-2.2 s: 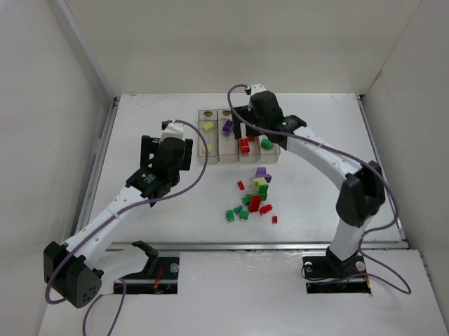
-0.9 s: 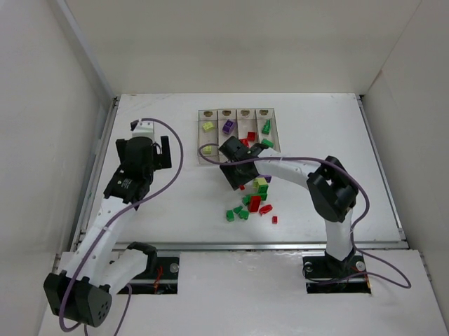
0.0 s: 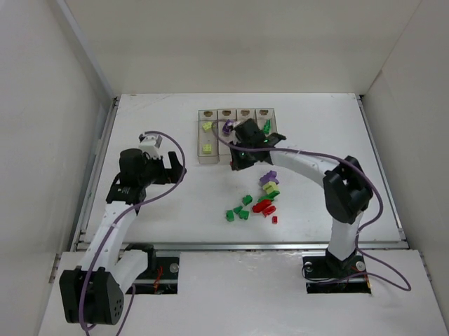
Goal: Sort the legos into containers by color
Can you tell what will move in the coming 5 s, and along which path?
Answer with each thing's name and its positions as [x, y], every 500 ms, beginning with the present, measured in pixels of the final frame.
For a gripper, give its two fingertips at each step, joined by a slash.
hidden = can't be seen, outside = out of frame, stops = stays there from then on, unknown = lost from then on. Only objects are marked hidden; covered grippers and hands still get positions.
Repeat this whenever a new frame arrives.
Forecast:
small narrow red brick: [232, 164] [250, 139] [250, 150] [250, 155] [250, 155] [250, 155] [250, 155] [250, 155] [250, 155] [250, 155] hidden
robot's right gripper: [234, 167]/[236, 167] [237, 131]/[255, 130] [244, 141]/[267, 137] [268, 204]/[286, 203] [255, 208]/[275, 203] [251, 206]/[270, 201] [256, 210]/[276, 204] [258, 210]/[275, 206] [256, 214]/[273, 209] [261, 214]/[265, 213] [246, 184]/[250, 182]

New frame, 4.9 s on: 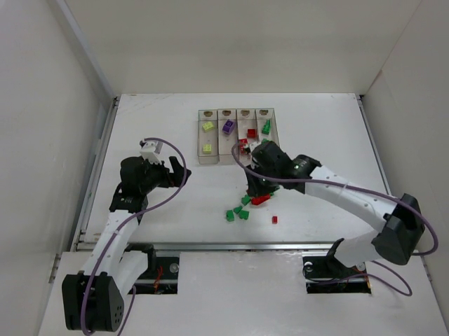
tiny red brick: [274, 219] [274, 219] [274, 219] [274, 219] [274, 219] hidden hidden hidden [246, 140] hidden [246, 140]
robot's left gripper: [169, 169]/[190, 171] [167, 168]/[189, 170] [165, 167]/[187, 169] [165, 167]/[187, 169] [165, 167]/[187, 169] [165, 167]/[187, 169] [164, 167]/[186, 168] [162, 165]/[184, 166] [180, 164]/[198, 180] [218, 189]/[218, 217] [224, 207]/[227, 230]
robot's right gripper: [250, 193]/[253, 192] [250, 133]/[254, 133] [242, 127]/[263, 124] [261, 176]/[284, 173] [264, 222]/[282, 220] [269, 221]/[272, 220] [247, 179]/[249, 178] [250, 128]/[252, 128] [241, 126]/[261, 122] [242, 137]/[265, 131] [249, 157]/[272, 152]

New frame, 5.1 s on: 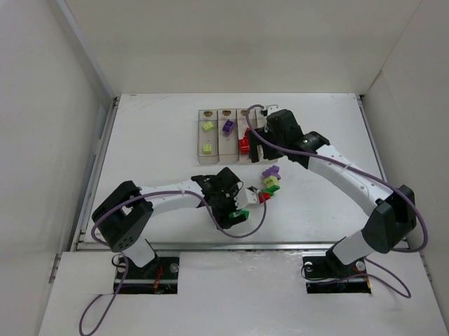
green brick: [232, 216] hidden hidden hidden [267, 155] stops
green brick: hidden hidden hidden [246, 200] [246, 200] [246, 200] [246, 200] [246, 200] hidden hidden [265, 135]
robot's left gripper: [225, 206]/[229, 227] [233, 212]/[235, 218] [250, 160]/[253, 167] [267, 133]/[271, 138] [261, 119]/[276, 137] [189, 133]/[214, 142] [159, 162]/[185, 165] [163, 163]/[189, 166] [165, 162]/[191, 165] [164, 165]/[189, 165] [161, 165]/[187, 164]
robot's right gripper: [250, 155]/[273, 149] [257, 151]/[280, 144] [273, 136]/[297, 134] [308, 123]/[332, 130] [309, 123]/[333, 129] [257, 154]/[281, 146] [237, 201]/[251, 188] [241, 205]/[247, 198] [235, 157]/[243, 154] [266, 129]/[273, 129] [258, 126]/[280, 124]

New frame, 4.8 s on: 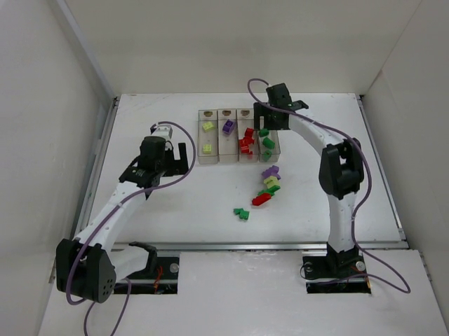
green brick: [244, 215] [244, 215] [244, 215] hidden hidden hidden [267, 131] [267, 132] [267, 132] hidden hidden
robot's left gripper: [161, 165]/[187, 164] [161, 165]/[187, 164] [164, 168]/[189, 167] [160, 166]/[185, 164] [160, 167]/[185, 164] [175, 168]/[193, 171] [228, 177]/[238, 199] [234, 197]/[239, 213] [237, 202]/[238, 206] [267, 135]/[270, 139] [264, 128]/[275, 140]
robot's right gripper: [257, 129]/[278, 128] [236, 150]/[258, 138] [237, 218]/[250, 202] [243, 218]/[247, 214] [237, 174]/[242, 171] [265, 131]/[271, 131] [259, 127]/[280, 126] [268, 114]/[291, 114] [268, 119]/[291, 119] [302, 113]/[325, 120] [311, 107]/[334, 116]

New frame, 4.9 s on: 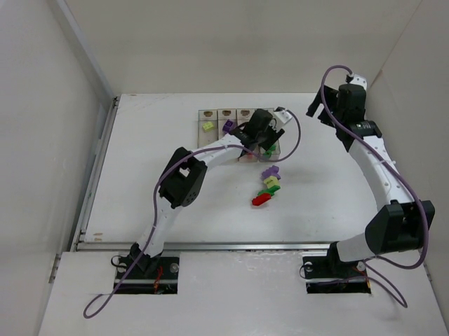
lime, green and red brick stack: [266, 191] [266, 191] [266, 191] [266, 191] [262, 205] [258, 222] [255, 234] stops
purple brick: [273, 169] [273, 169] [273, 169] [273, 169] [270, 169] [267, 167] [263, 162] [254, 141] [245, 131] [239, 128] [238, 128]
wide purple brick: [271, 174] [271, 174] [271, 174] [271, 174] [268, 173] [265, 172] [260, 166] [251, 145] [241, 134] [235, 130] [234, 130]
robot's left gripper: [264, 132]/[272, 140] [258, 123]/[274, 140] [210, 151]/[225, 172] [209, 161]/[225, 181] [209, 160]/[225, 180] [208, 160]/[225, 180] [211, 156]/[226, 176] [220, 137]/[234, 161] [219, 118]/[235, 142] [230, 126]/[237, 141] [233, 129]/[236, 134]
robot's right gripper: [311, 107]/[333, 116] [309, 113]/[332, 120] [276, 153]/[298, 153] [264, 172]/[282, 171] [263, 177]/[274, 175] [262, 173]/[268, 171] [255, 162]/[259, 158] [248, 141]/[251, 137] [233, 125]/[239, 127] [234, 122]/[240, 124] [230, 124]/[236, 126]

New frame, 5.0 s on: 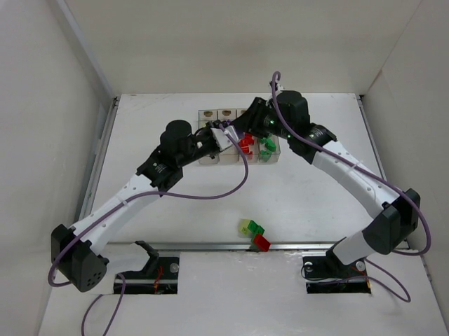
lime, green and red brick stack: [255, 234] [255, 234] [255, 234] [255, 234] [255, 234] [255, 234] [255, 234] [255, 234] [255, 234] [256, 234] [247, 212]
purple brick: [238, 128] [236, 131] [233, 137] [231, 141] [230, 141] [229, 142] [228, 141] [227, 139] [227, 139] [227, 139] hidden
wide purple brick: [234, 130] [227, 137] [218, 149] [213, 156] [219, 154] [225, 152] [229, 150] [229, 150] [229, 150] [229, 150] hidden
robot's left gripper: [233, 129]/[236, 135] [233, 136]/[235, 139] [212, 149]/[214, 152] [209, 147]/[211, 149] [222, 129]/[225, 131] [222, 119]/[236, 138] [187, 104]/[210, 118] [167, 135]/[193, 146] [160, 139]/[187, 148] [160, 140]/[187, 149] [162, 142]/[188, 152]
robot's right gripper: [230, 124]/[236, 126] [229, 121]/[235, 124] [226, 124]/[233, 126] [221, 124]/[241, 127] [255, 106]/[276, 111] [268, 117]/[291, 119] [254, 172]/[275, 162] [253, 219]/[262, 199] [249, 231]/[256, 212] [250, 229]/[254, 220] [249, 227]/[253, 219]

